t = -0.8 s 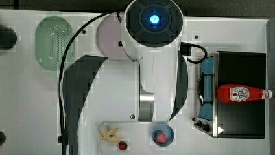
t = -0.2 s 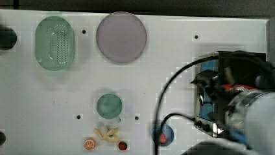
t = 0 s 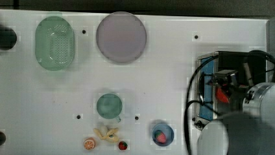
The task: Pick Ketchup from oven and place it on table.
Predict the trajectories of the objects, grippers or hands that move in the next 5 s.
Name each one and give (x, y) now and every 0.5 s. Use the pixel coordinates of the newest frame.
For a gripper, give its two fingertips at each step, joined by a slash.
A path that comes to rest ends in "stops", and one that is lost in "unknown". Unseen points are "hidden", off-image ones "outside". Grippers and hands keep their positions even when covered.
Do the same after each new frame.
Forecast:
red ketchup bottle: (243, 93) (243, 93) (243, 93) (243, 94) (243, 94) (208, 73) (175, 54) hidden hidden hidden hidden
gripper: (227, 114)/(217, 84) (262, 111)/(260, 84) (251, 115)/(252, 92) (249, 102)/(252, 80) (243, 103)/(244, 88) (241, 100)/(239, 83) (165, 61)/(153, 43) (148, 84)/(138, 72) (149, 83)/(141, 73) (150, 93)/(141, 82) (157, 75)/(145, 58)

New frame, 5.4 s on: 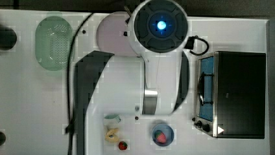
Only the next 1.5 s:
gripper: (153, 54)/(136, 32) (165, 75)/(148, 51) (160, 75)/(143, 53) (155, 73)/(137, 50)

